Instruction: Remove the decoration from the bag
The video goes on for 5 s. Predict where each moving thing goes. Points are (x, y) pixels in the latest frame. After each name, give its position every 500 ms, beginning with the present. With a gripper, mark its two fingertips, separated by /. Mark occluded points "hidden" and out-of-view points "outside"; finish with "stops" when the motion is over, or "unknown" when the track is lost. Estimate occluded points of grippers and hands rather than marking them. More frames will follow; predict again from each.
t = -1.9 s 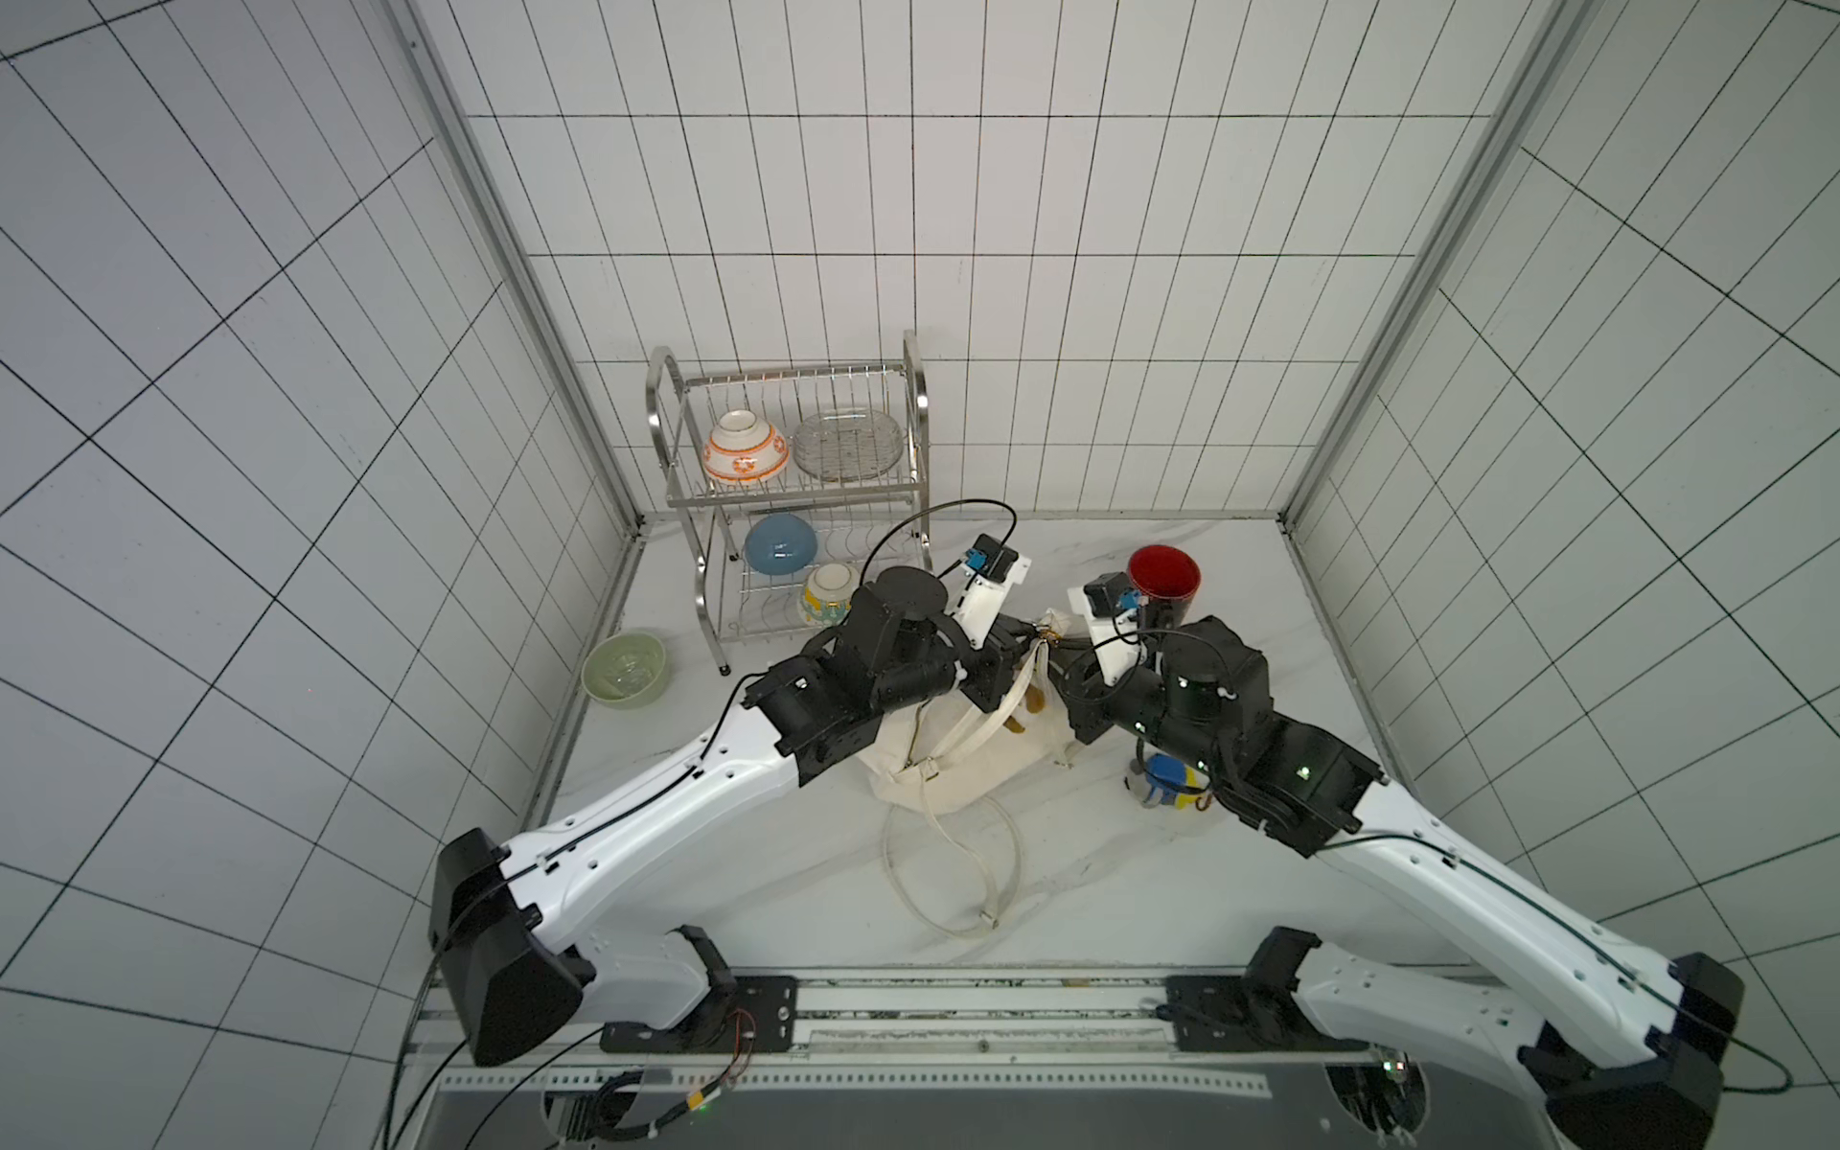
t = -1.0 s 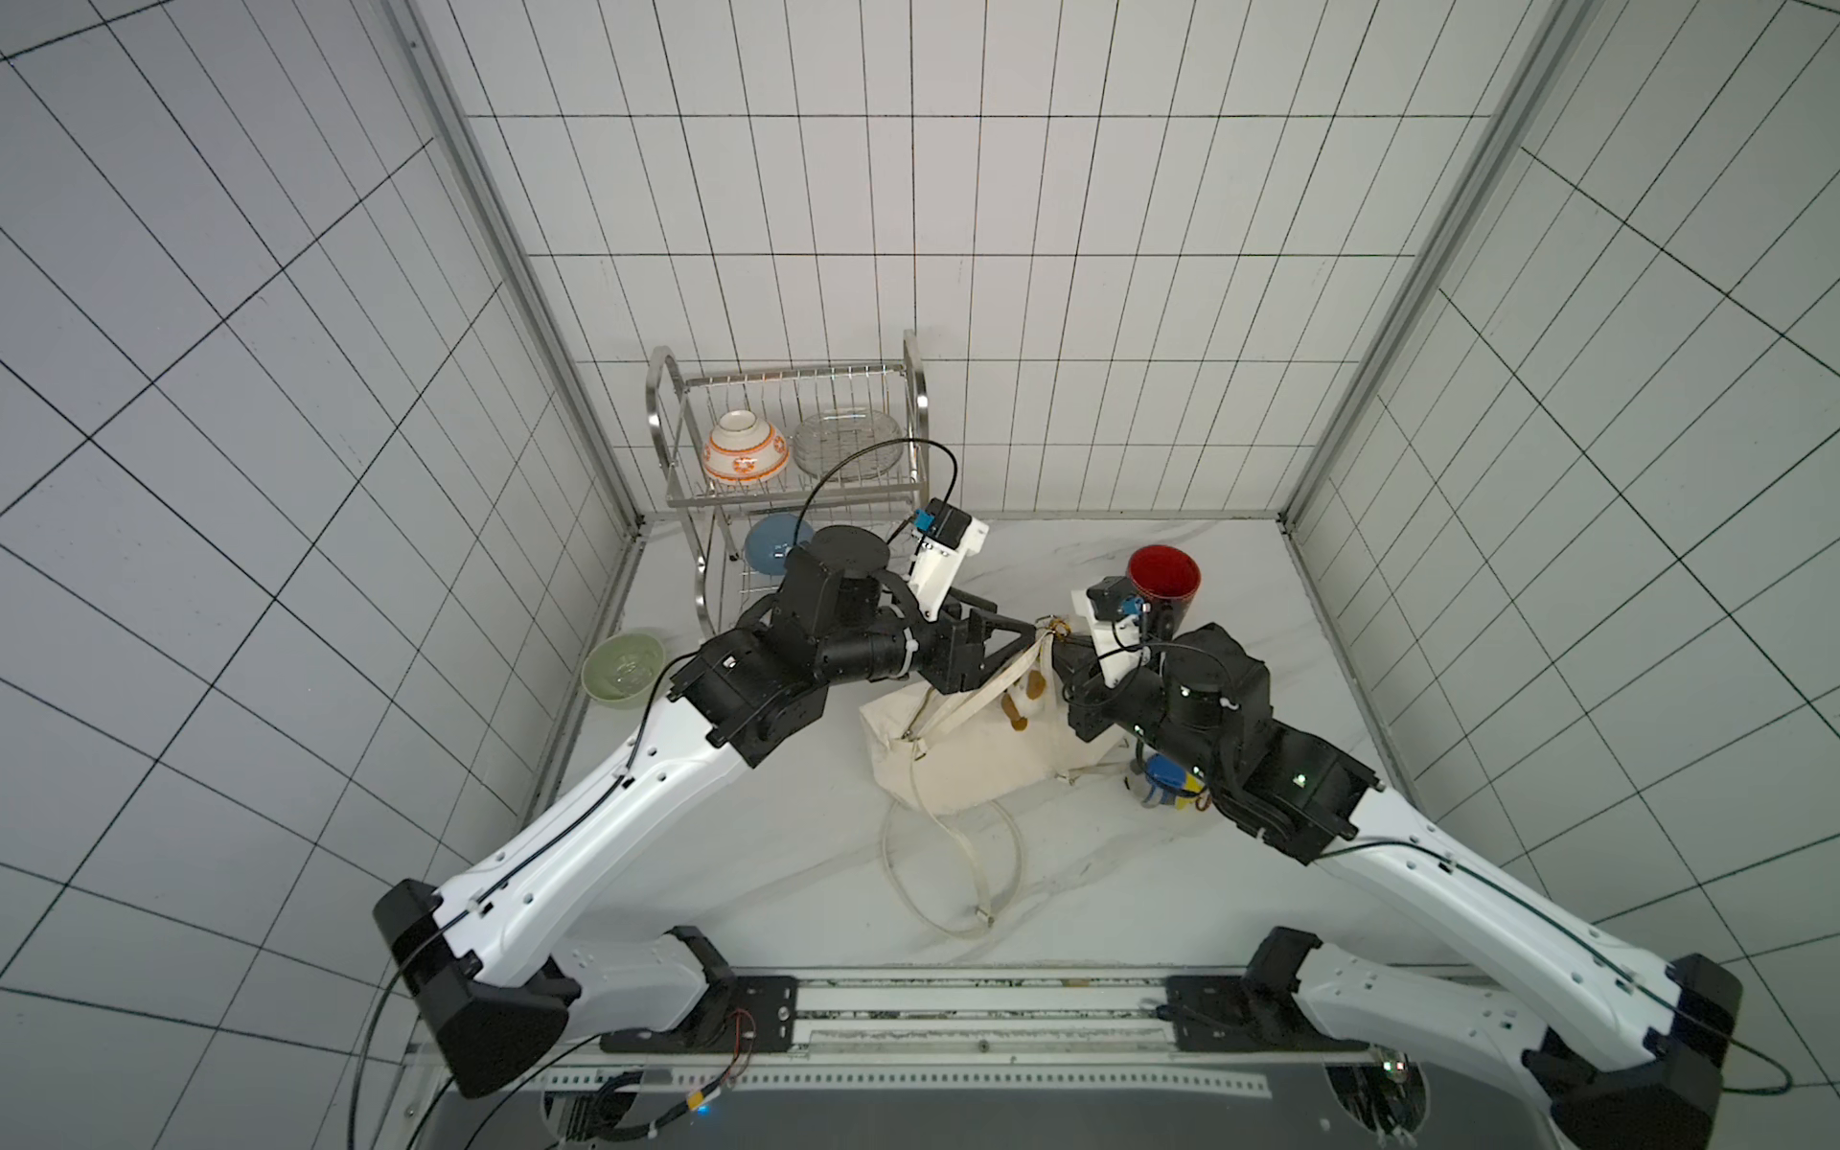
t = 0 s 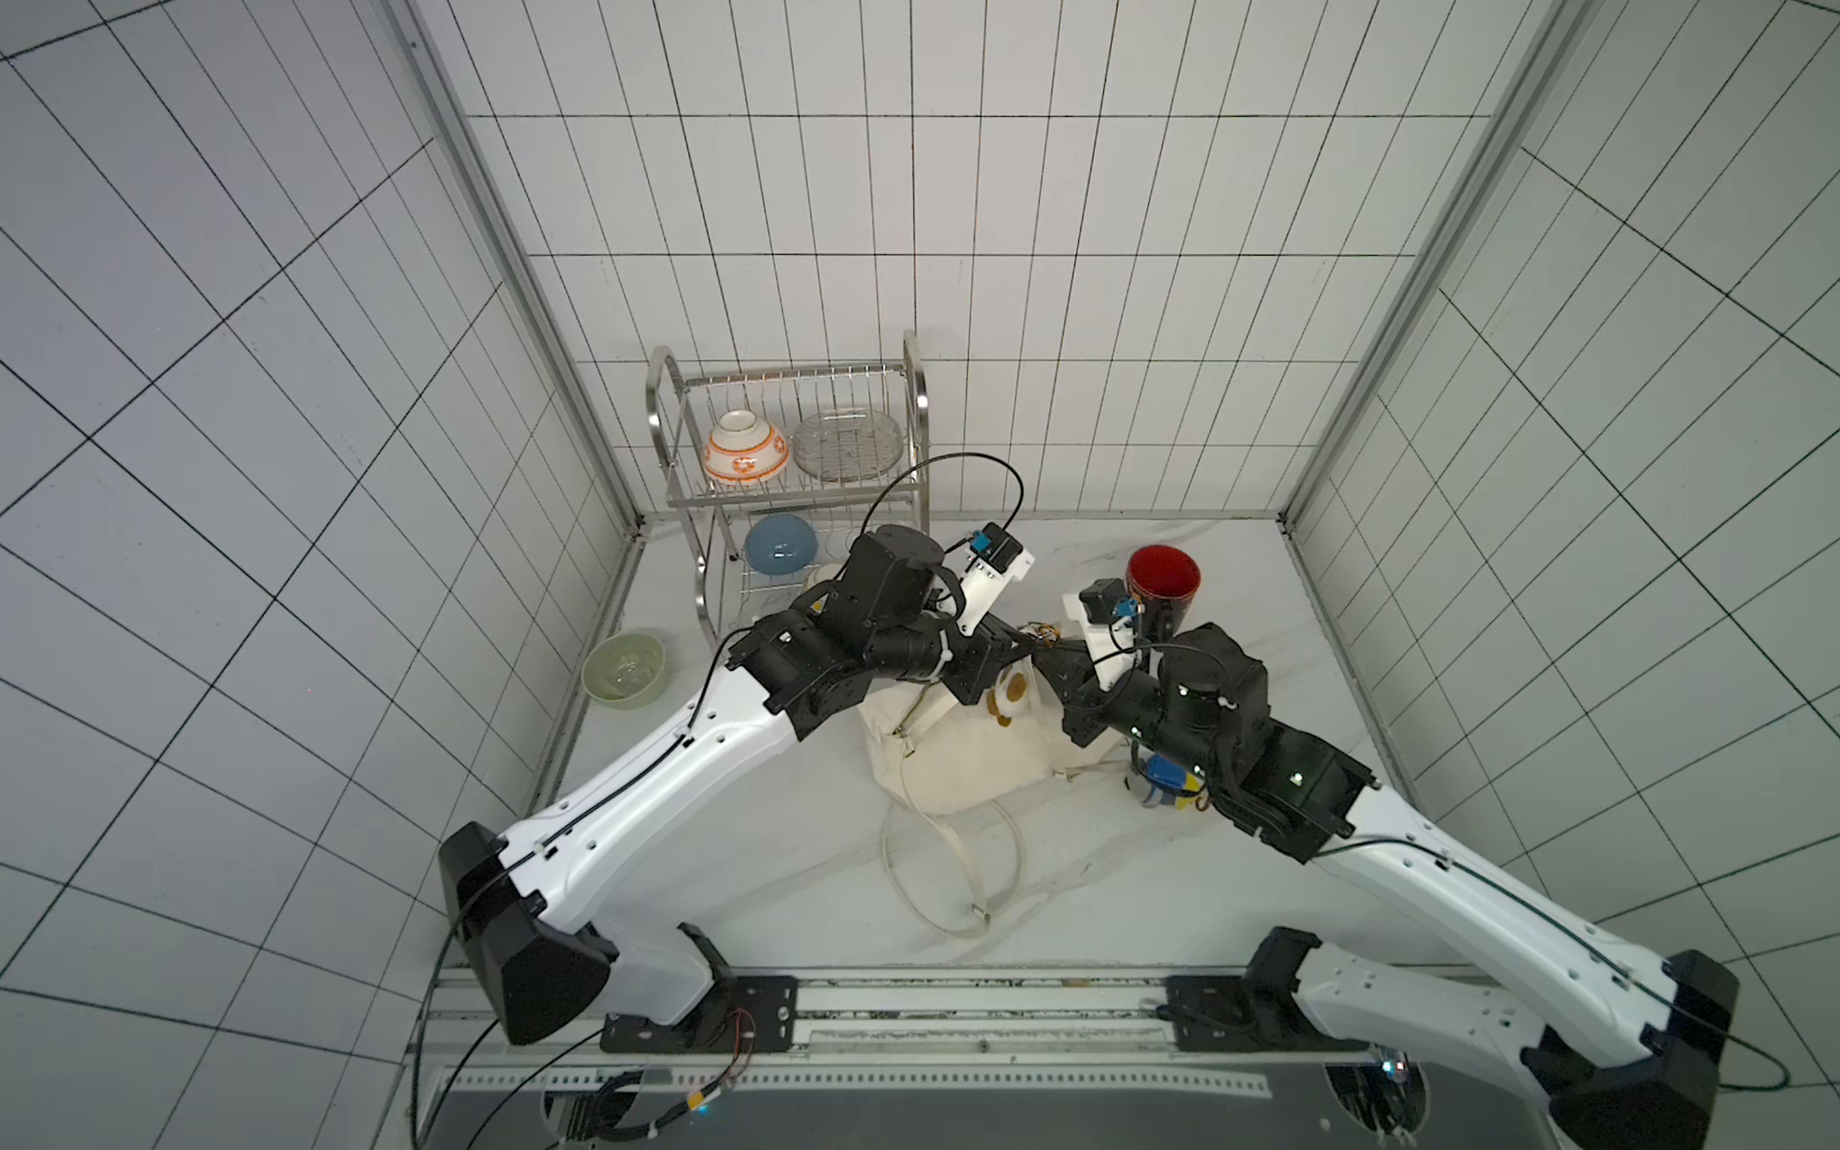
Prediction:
brown and white plush keychain: (1009, 690) (1002, 692) (1009, 698) (1015, 704) (1026, 714) (1039, 723) (1057, 727) (1047, 744) (1035, 756) (1035, 749) (1033, 735)
robot's left gripper: (1026, 642)/(1027, 643) (1016, 638)/(1017, 639) (1020, 652)/(1021, 654) (1022, 644)/(1023, 645) (1036, 647)/(1038, 648) (1045, 640)/(1046, 641) (1030, 635)/(1031, 636) (1014, 643)/(1015, 644) (1016, 646)/(1017, 647) (997, 643)/(1004, 650) (965, 680)/(990, 707)
robot's right gripper: (1029, 652)/(1033, 649) (1020, 674)/(1024, 669) (1041, 676)/(1046, 668) (1055, 683)/(1075, 662) (1037, 661)/(1057, 648) (1045, 657)/(1067, 646) (1104, 700)/(1129, 685) (1058, 717)/(1077, 687) (1038, 720)/(1051, 687) (1046, 724)/(1060, 690) (1054, 729)/(1073, 700)

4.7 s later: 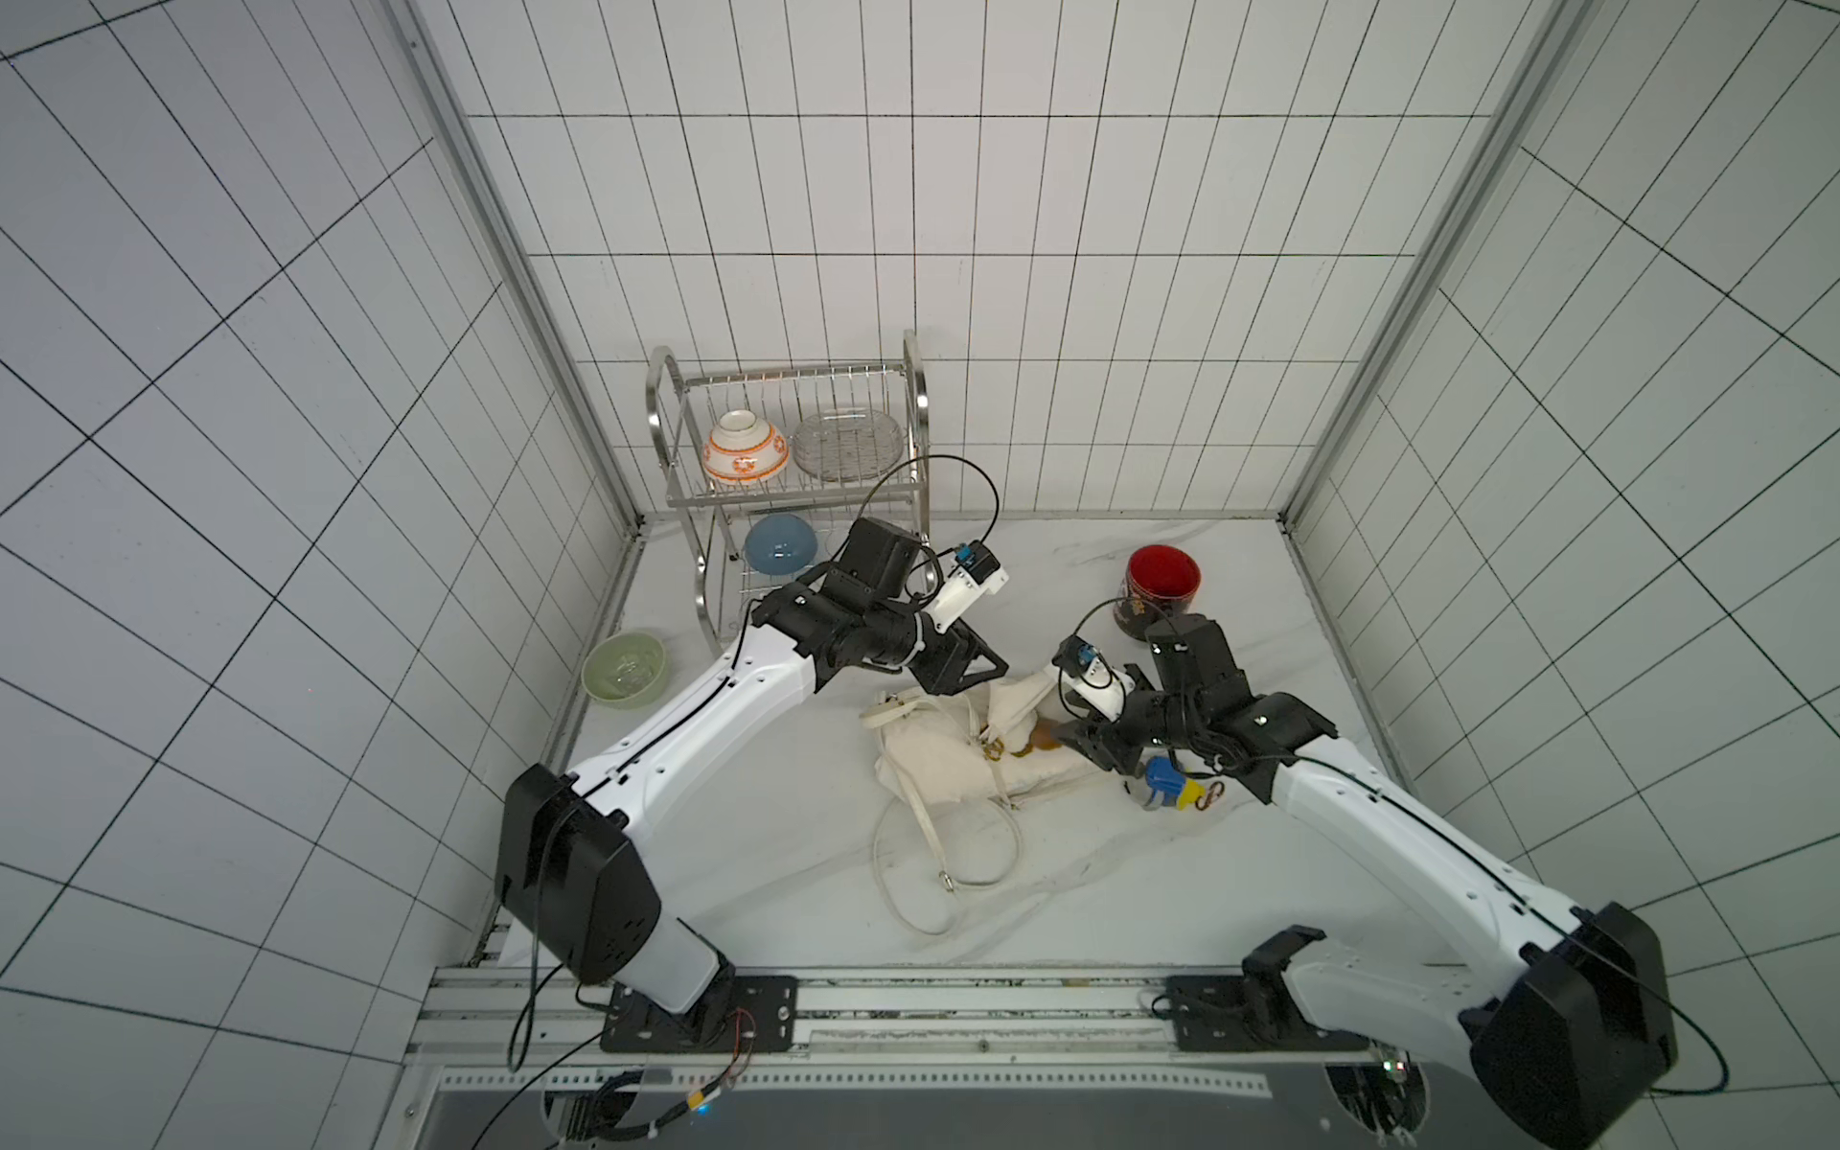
brown and white plush keychain: (1035, 736) (1032, 734) (1028, 732) (1029, 732) (1032, 733) (1030, 728) (1021, 724) (1012, 723) (1029, 709) (1057, 699) (1077, 697)
robot's left gripper: (985, 649)/(1004, 669) (962, 728)/(988, 759) (964, 726)/(985, 759) (985, 748)/(995, 765) (991, 761)/(997, 773) (991, 757)/(992, 759) (985, 701)/(987, 703) (1001, 673)/(1002, 674) (1022, 653)/(1023, 653) (1049, 647)/(1051, 646) (1059, 641)/(1061, 641)
robot's right gripper: (1052, 732)/(1068, 701) (1056, 723)/(1076, 696) (1066, 722)/(1088, 696) (1066, 722)/(1088, 697) (1067, 722)/(1089, 698) (1067, 722)/(1090, 698) (1059, 716)/(1077, 696) (1034, 699)/(1044, 683) (1031, 696)/(1050, 673) (1058, 664)/(1084, 643) (1071, 648)/(1086, 637)

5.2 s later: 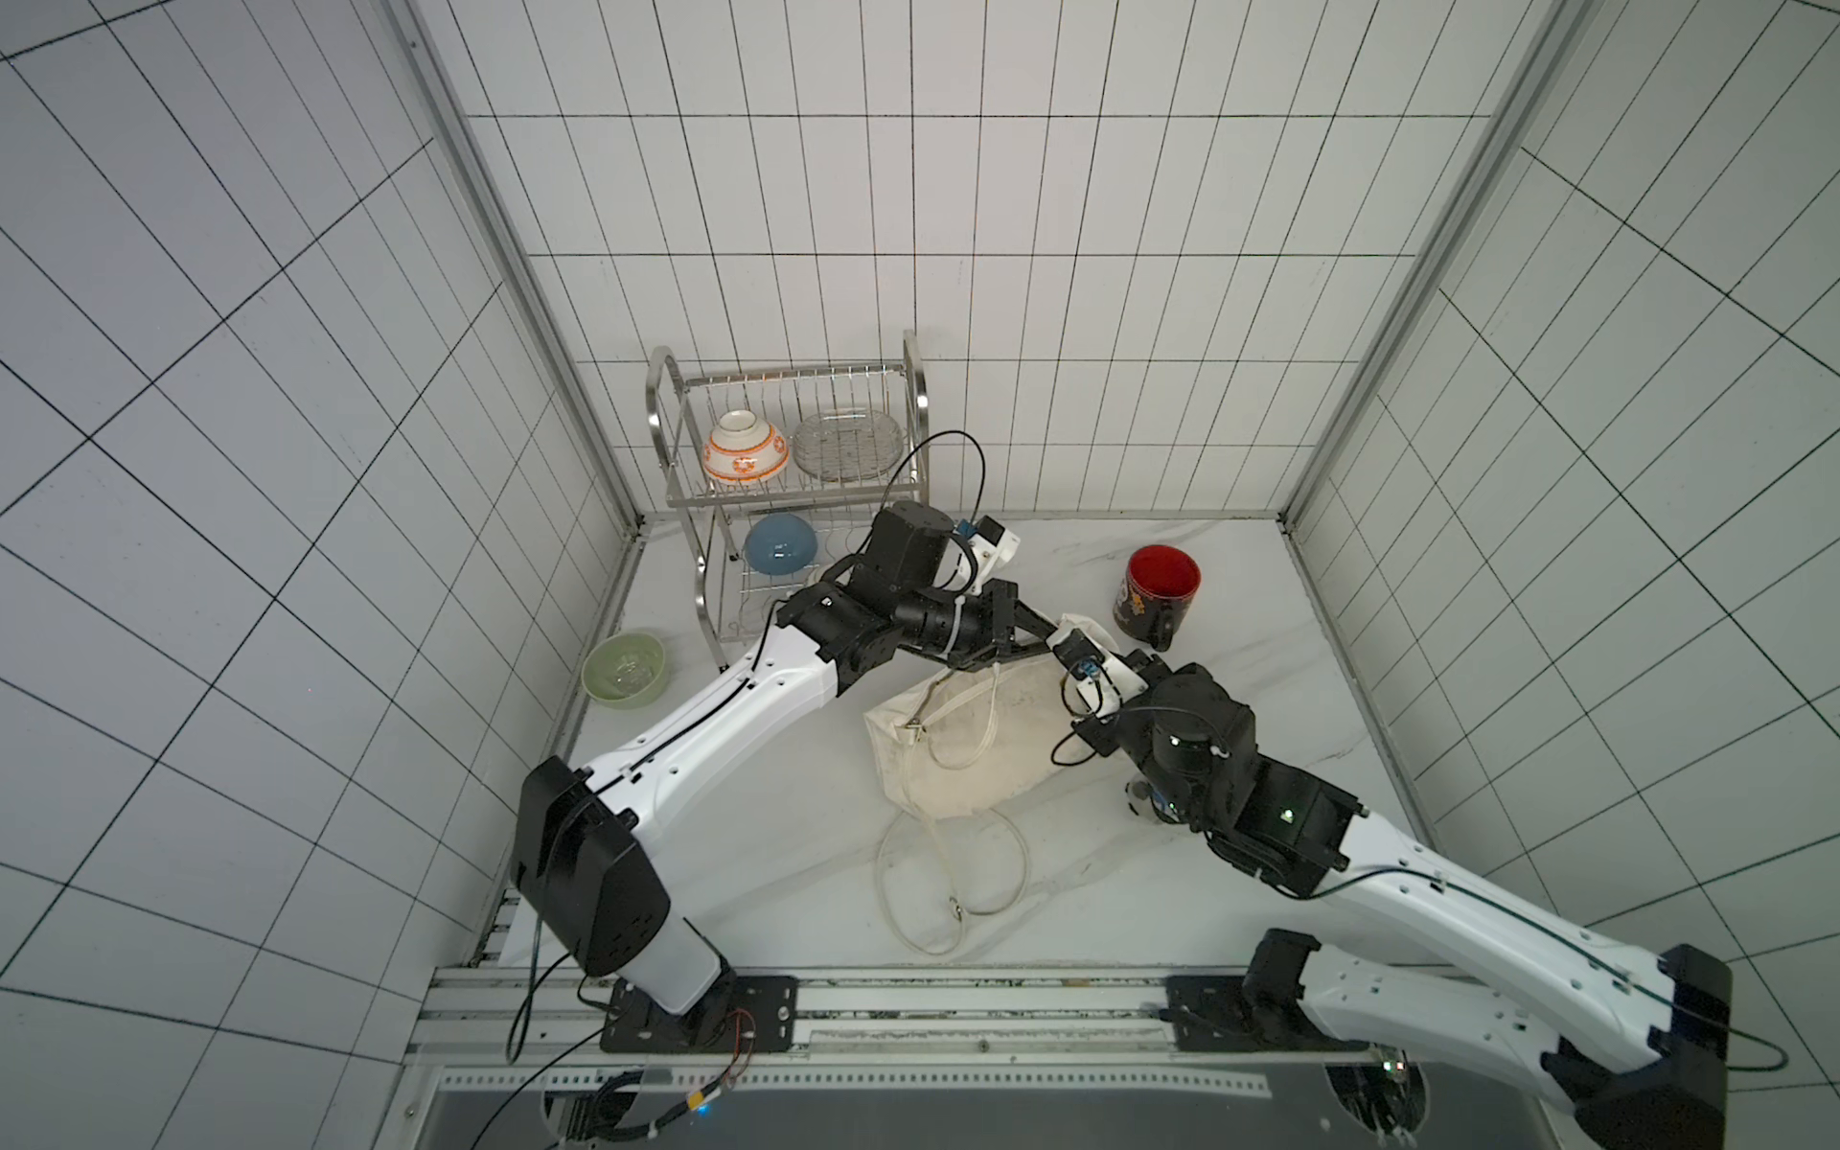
brown and white plush keychain: (1084, 696) (1084, 701) (1084, 716) (1075, 721) (1068, 722) (1073, 728) (1089, 744) (1093, 743) (1093, 737) (1085, 729) (1078, 723)
robot's left gripper: (1060, 643)/(1062, 642) (1060, 651)/(1062, 651) (1052, 654)/(1054, 654) (1025, 651)/(1048, 669) (1011, 636)/(1052, 682) (1035, 643)/(1068, 689) (1035, 638)/(1055, 669) (1059, 649)/(1074, 685) (1064, 664)/(1065, 668) (1038, 684)/(1040, 687) (1035, 668)/(1037, 671)
robot's right gripper: (1076, 647)/(1082, 642) (1074, 657)/(1079, 651) (1075, 667)/(1079, 662) (1067, 669)/(1071, 664) (1064, 672)/(1068, 667) (1066, 680)/(1070, 675) (1075, 692)/(1080, 687) (1078, 696)/(1081, 691) (1085, 694)/(1088, 690) (1079, 680)/(1095, 663) (1070, 700)/(1086, 671)

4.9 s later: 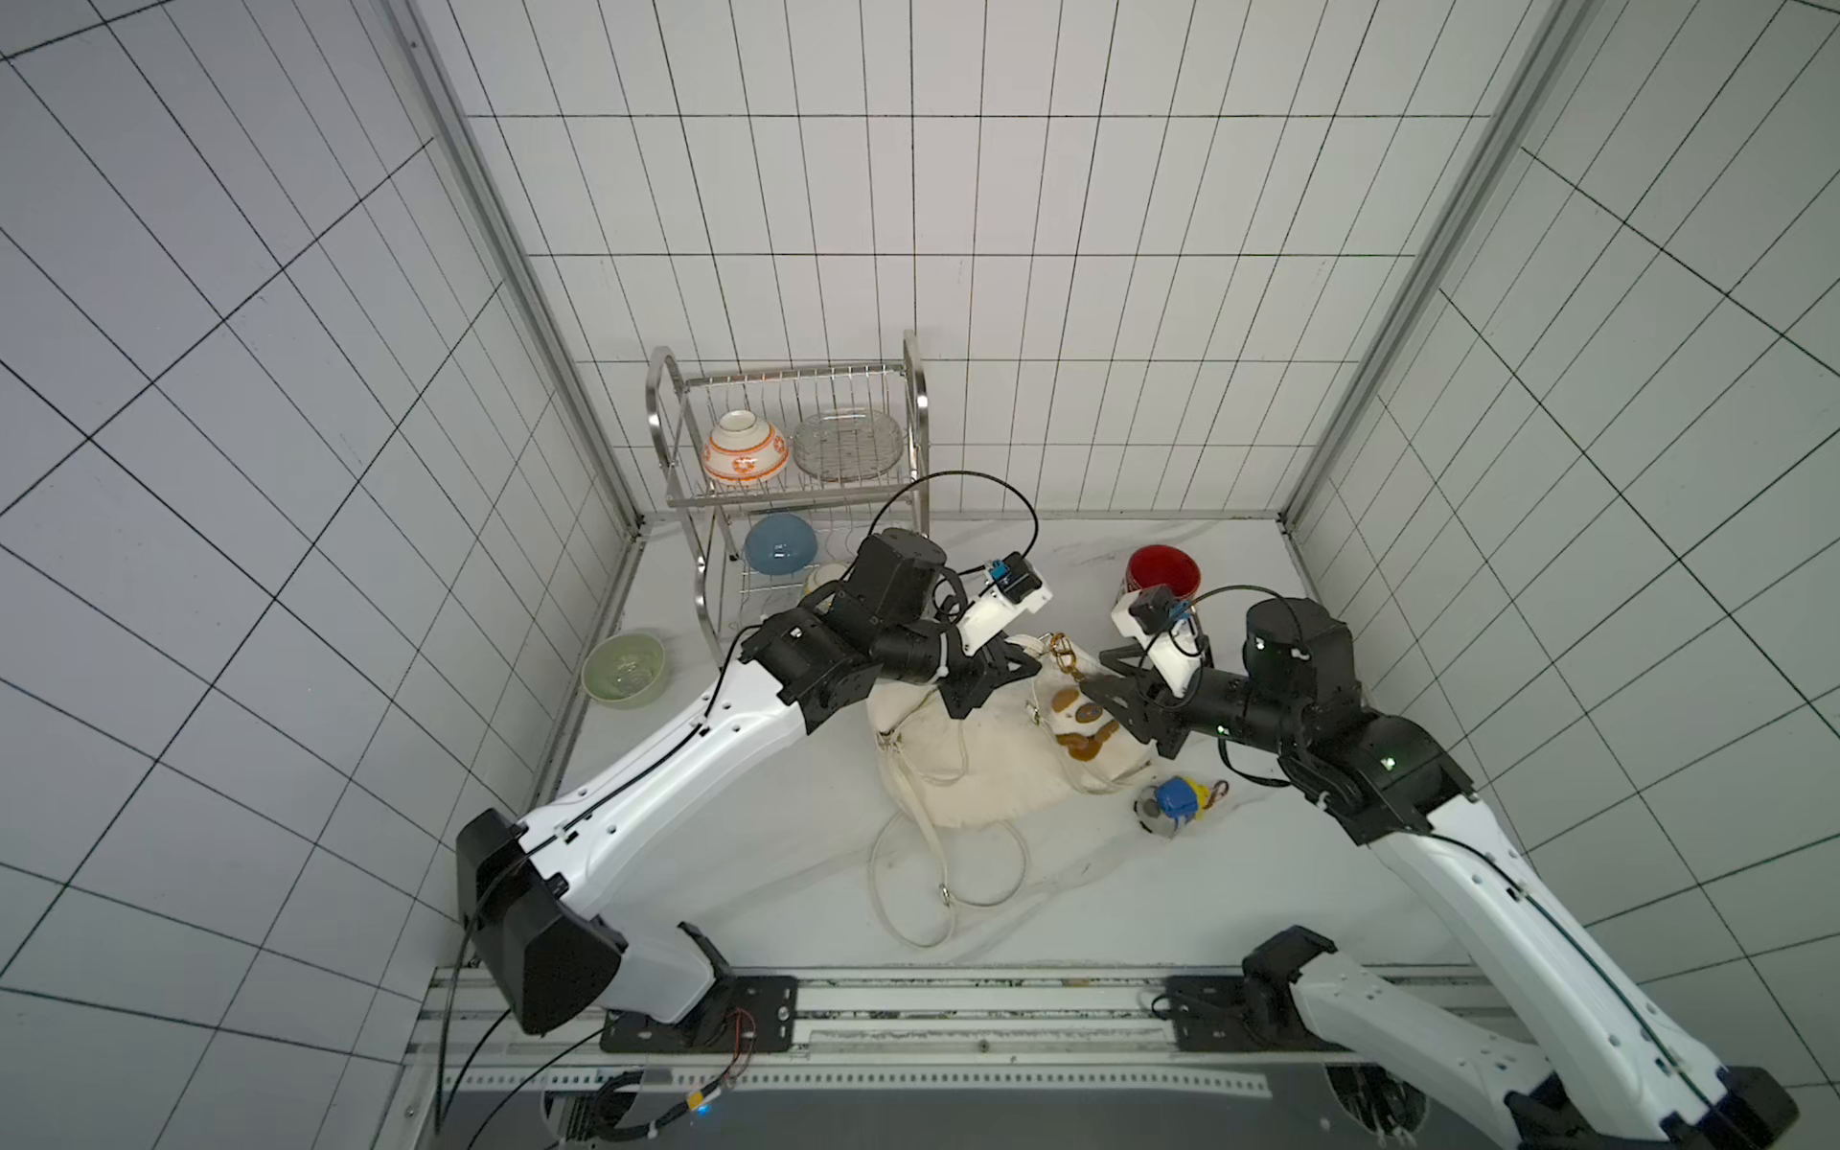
brown and white plush keychain: (1078, 722) (1076, 726) (1075, 727) (1073, 724) (1072, 719) (1064, 725) (1056, 733) (1052, 745) (1054, 740) (1057, 747) (1057, 756)
robot's right gripper: (1081, 685)/(1099, 660) (1066, 673)/(1084, 645) (1049, 673)/(1065, 647) (1051, 662)/(1062, 646) (1043, 660)/(1055, 642) (1045, 659)/(1048, 653) (1040, 667)/(1042, 663) (1034, 684)/(1035, 679) (1044, 693)/(1046, 688) stops

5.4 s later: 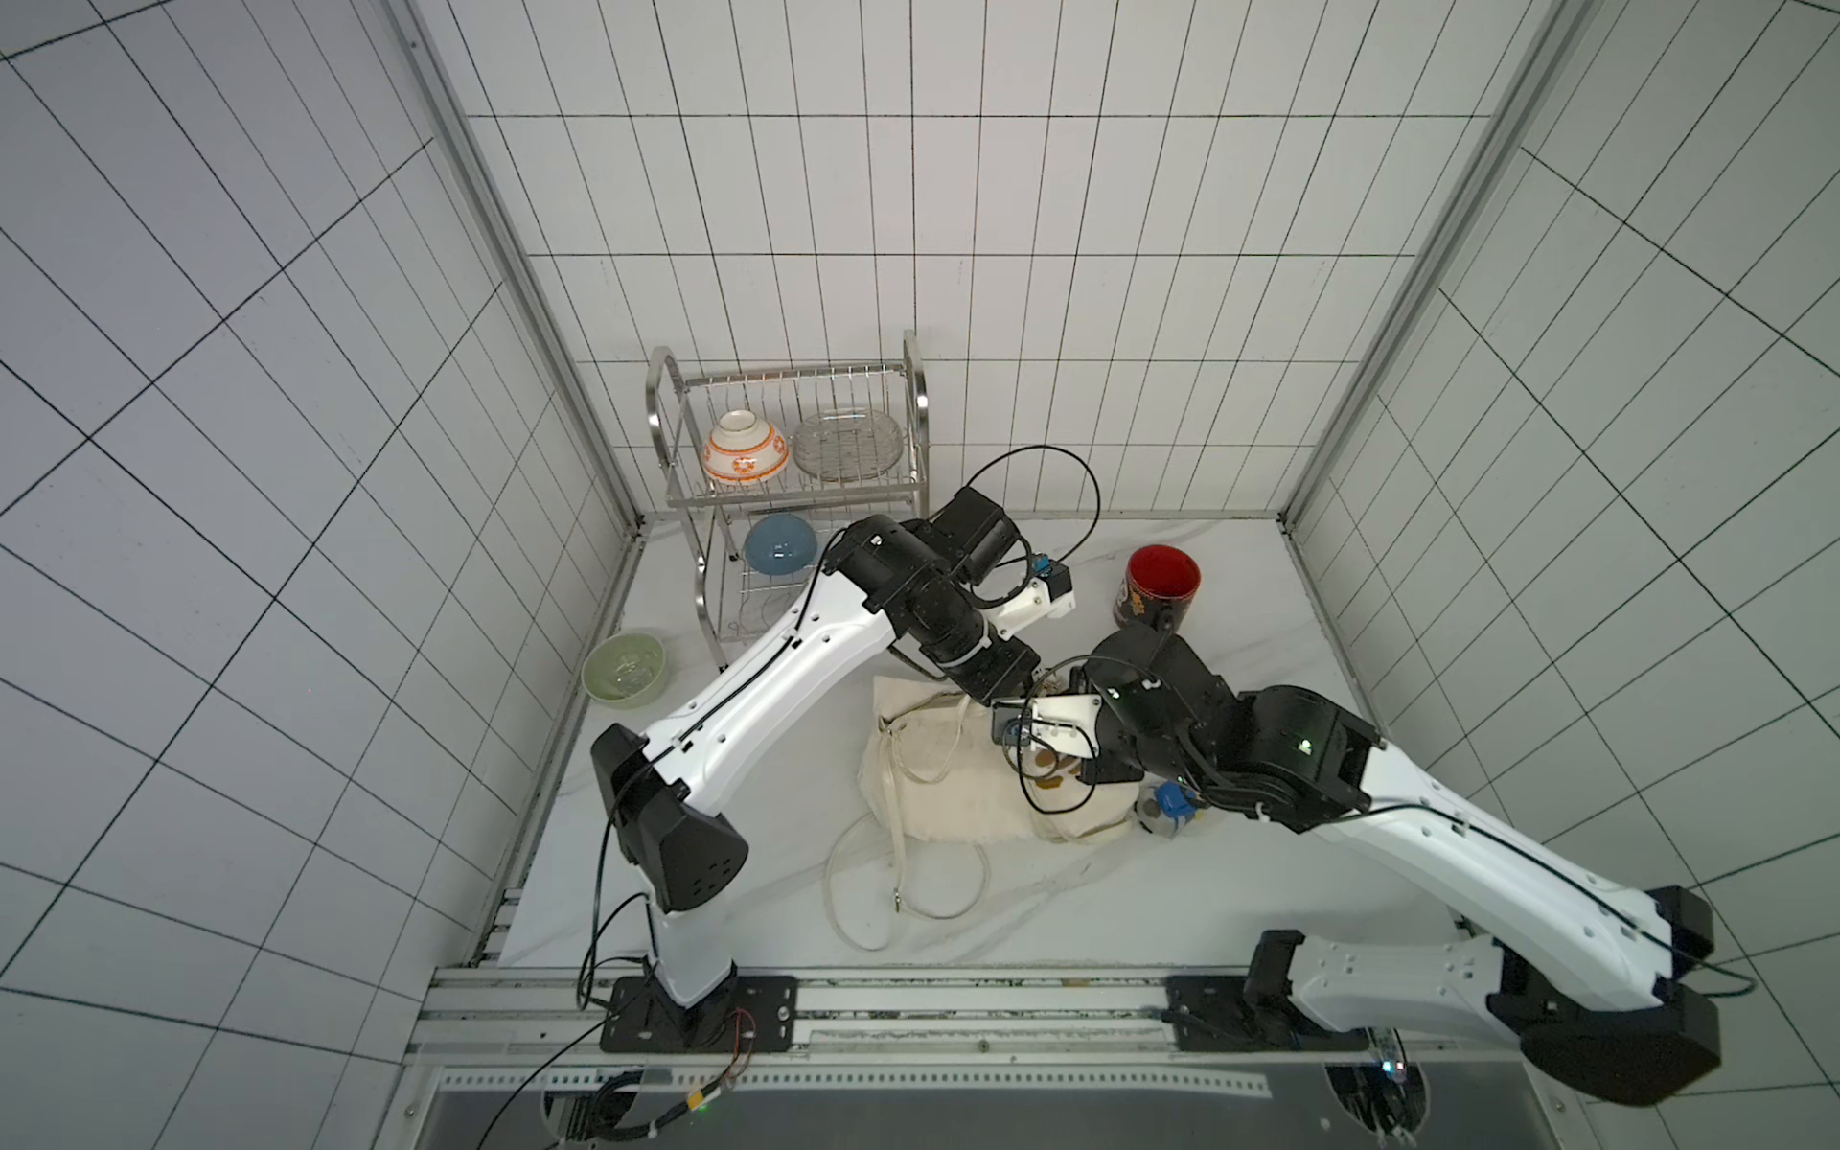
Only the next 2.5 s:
cream handbag: (977, 756) (980, 752) (950, 735) (924, 720) stops
brown and white plush keychain: (1055, 756) (1067, 768) (1088, 779) (1104, 788) stops
robot's left gripper: (1030, 705)/(1032, 706) (1007, 695)/(1009, 696) (916, 651)/(919, 651) (936, 707)/(963, 712) (755, 647)/(821, 635) (655, 653)/(722, 627)
robot's right gripper: (1054, 703)/(1054, 699) (1070, 708)/(1070, 704) (1100, 732)/(1121, 714) (1106, 712)/(1157, 691) (1241, 670)/(1315, 696) (1248, 658)/(1321, 679)

